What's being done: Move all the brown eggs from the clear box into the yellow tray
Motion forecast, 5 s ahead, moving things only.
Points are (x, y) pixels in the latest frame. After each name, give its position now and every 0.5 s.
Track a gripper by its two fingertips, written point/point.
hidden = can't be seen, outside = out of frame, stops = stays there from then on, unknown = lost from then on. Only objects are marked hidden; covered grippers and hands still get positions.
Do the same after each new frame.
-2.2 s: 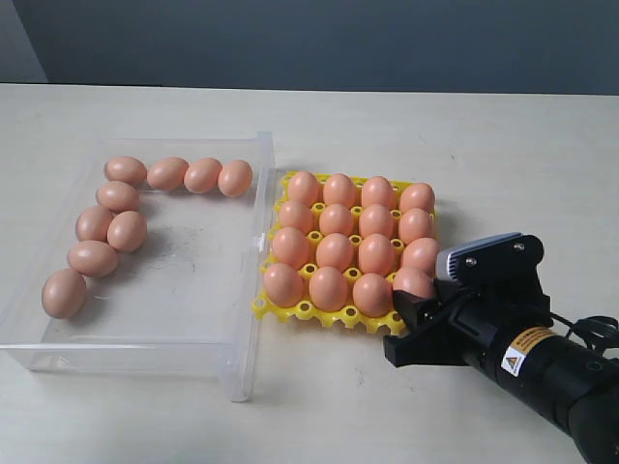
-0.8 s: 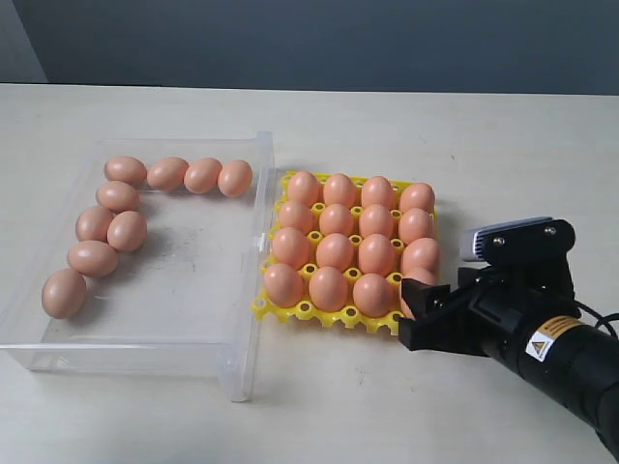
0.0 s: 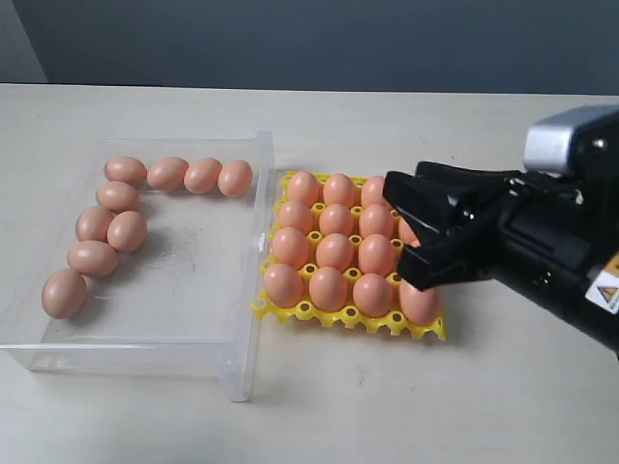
robot's right gripper: (386, 181)/(418, 170) (259, 139)/(259, 139) (177, 144)/(177, 144) (403, 150)/(403, 150) (450, 222)/(450, 222) (470, 240)/(470, 240) (470, 289)/(470, 289) (462, 318)/(462, 318) (456, 347)/(456, 347) (454, 354)/(454, 354) (450, 325)/(450, 325)

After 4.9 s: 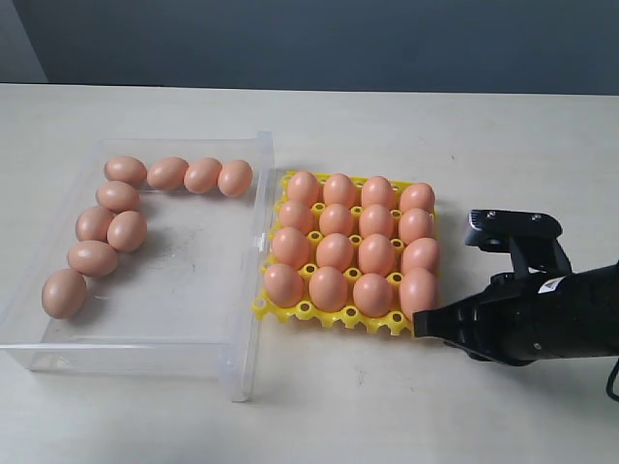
robot's right gripper: (449, 333)/(449, 333) (458, 298)/(458, 298) (443, 280)/(443, 280) (438, 296)/(438, 296) (440, 286)/(440, 286) (467, 299)/(467, 299) (607, 261)/(607, 261) outside outside outside outside

